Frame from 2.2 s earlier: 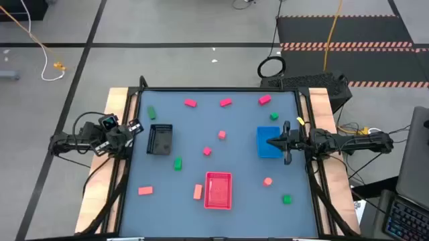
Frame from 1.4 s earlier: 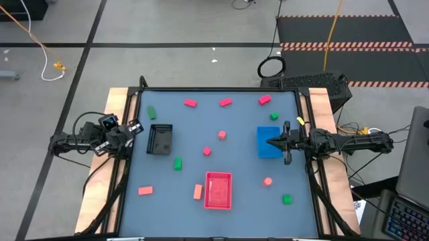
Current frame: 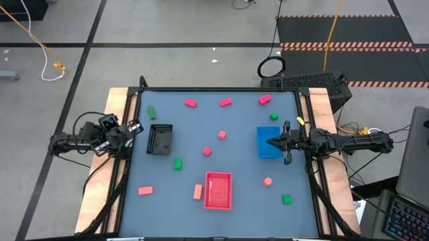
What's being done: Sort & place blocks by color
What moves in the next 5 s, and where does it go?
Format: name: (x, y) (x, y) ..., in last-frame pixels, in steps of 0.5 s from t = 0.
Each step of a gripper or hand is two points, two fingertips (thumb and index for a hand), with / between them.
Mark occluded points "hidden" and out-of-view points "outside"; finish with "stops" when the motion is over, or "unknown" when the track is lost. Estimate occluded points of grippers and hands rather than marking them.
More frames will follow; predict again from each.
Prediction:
robot's left gripper: (126, 136)/(125, 137) (126, 136)/(125, 137) (143, 140)/(143, 141) (165, 129)/(165, 130) (167, 124)/(167, 125) (163, 104)/(168, 108) (168, 107)/(177, 113) (171, 120)/(179, 128) (146, 104)/(157, 106) (145, 110)/(156, 111) (146, 110)/(156, 111)
robot's right gripper: (266, 143)/(266, 143) (266, 141)/(266, 141) (267, 140)/(267, 140) (268, 140)/(267, 138) (270, 133)/(271, 129) (268, 131)/(269, 126) (267, 131)/(270, 122) stops

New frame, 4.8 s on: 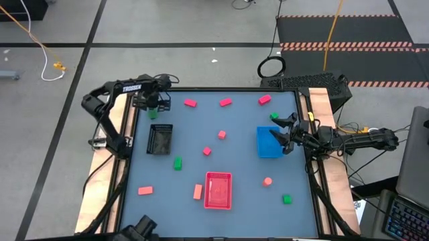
green rectangular block: (152, 112) (152, 112) (151, 114) (155, 118) (155, 118) (158, 118) (162, 110) (160, 129) (160, 143) hidden (159, 143)
robot's left gripper: (146, 111)/(157, 112) (147, 110)/(155, 111) (154, 112)/(154, 112) (154, 115)/(156, 115) (151, 113)/(160, 116) (156, 117)/(159, 118) (162, 109)/(165, 110) (162, 127)/(165, 129) (152, 131)/(164, 138) (172, 150)/(182, 157) (173, 163)/(183, 167)

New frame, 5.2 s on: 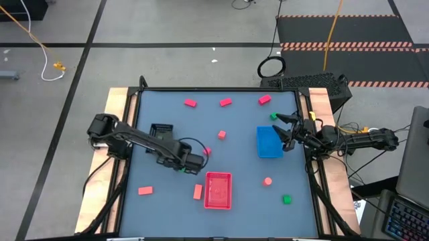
green rectangular block: (182, 167) (180, 167) hidden hidden hidden hidden (166, 140) stops
robot's left gripper: (176, 165)/(186, 168) (171, 167)/(182, 168) (171, 167)/(182, 167) (177, 165)/(182, 165) (177, 154)/(183, 155) (158, 140)/(165, 141) (165, 129)/(177, 133) (212, 103)/(219, 112) (224, 103)/(227, 113) (221, 99)/(224, 109) (215, 98)/(219, 106)
robot's right gripper: (273, 125)/(276, 115) (273, 126)/(276, 116) (273, 126)/(276, 116) (273, 127)/(275, 117) (273, 126)/(275, 116) (272, 127)/(274, 117) (270, 128)/(273, 118) (265, 130)/(269, 120) (266, 108)/(275, 100) (260, 103)/(269, 98) (260, 101)/(266, 95)

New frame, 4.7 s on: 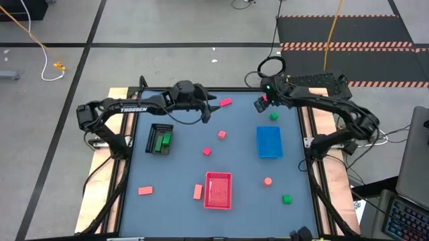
red rectangular block: (265, 100) (265, 100) (265, 100) (265, 100) hidden hidden hidden (267, 136) (264, 142) stops
human hand: outside (299, 240)/(304, 230) (295, 238)/(298, 221) (292, 236)/(293, 216) (291, 238)/(291, 221) (293, 240)/(295, 230) outside outside outside outside outside
robot's left gripper: (216, 98)/(220, 107) (215, 98)/(218, 107) (215, 99)/(218, 107) (214, 99)/(218, 108) (214, 99)/(218, 108) (214, 100)/(217, 108) (214, 100)/(217, 108) (214, 102)/(218, 110) (214, 102)/(218, 111) (211, 109)/(217, 116) (214, 121)/(221, 128)
robot's right gripper: (260, 100)/(268, 95) (263, 102)/(268, 94) (266, 105)/(266, 96) (263, 101)/(263, 92) (263, 106)/(263, 98) (266, 107)/(266, 102) (270, 122)/(271, 117) (273, 138)/(275, 133) (270, 140)/(273, 130) (257, 133)/(261, 124) (244, 107)/(250, 97)

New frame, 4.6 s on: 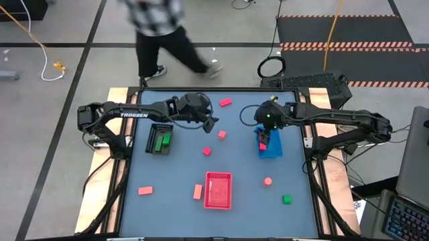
small salmon-pink block: (222, 135) hidden hidden hidden hidden hidden hidden hidden hidden hidden (214, 181)
robot's left gripper: (214, 113)/(219, 120) (216, 125)/(223, 132) (221, 129)/(228, 135) (218, 130)/(226, 135) (219, 134)/(227, 139) (220, 133)/(224, 136) (226, 141)/(229, 145) (220, 168)/(222, 173) (217, 182)/(220, 187) (214, 174)/(222, 189) (195, 179)/(204, 190)
robot's right gripper: (254, 131)/(257, 121) (243, 106)/(250, 96) (244, 104)/(250, 94) (250, 101)/(257, 91) (253, 101)/(260, 91) (253, 101)/(259, 92) (253, 102)/(260, 91) (256, 109)/(262, 99) (253, 132)/(256, 122) (253, 139)/(255, 130) (254, 141)/(256, 132)

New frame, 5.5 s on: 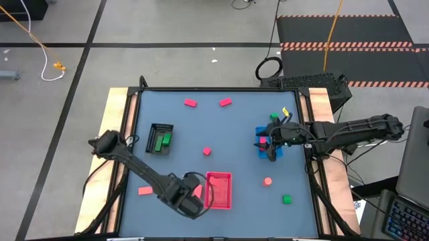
robot's left gripper: (185, 189)/(193, 198) (190, 163)/(200, 172) (202, 132)/(210, 142) (234, 117)/(239, 128) (245, 118)/(248, 129) (220, 104)/(222, 115) (204, 128)/(205, 139) (204, 141)/(203, 152) (210, 147)/(208, 158) (209, 148)/(207, 157) (213, 139)/(213, 144)
robot's right gripper: (254, 144)/(256, 136) (254, 157)/(255, 147) (253, 154)/(254, 145) (254, 155)/(255, 145) (252, 154)/(253, 144) (245, 143)/(248, 133) (228, 141)/(230, 131) (226, 139)/(228, 129) (226, 140)/(229, 130) stops

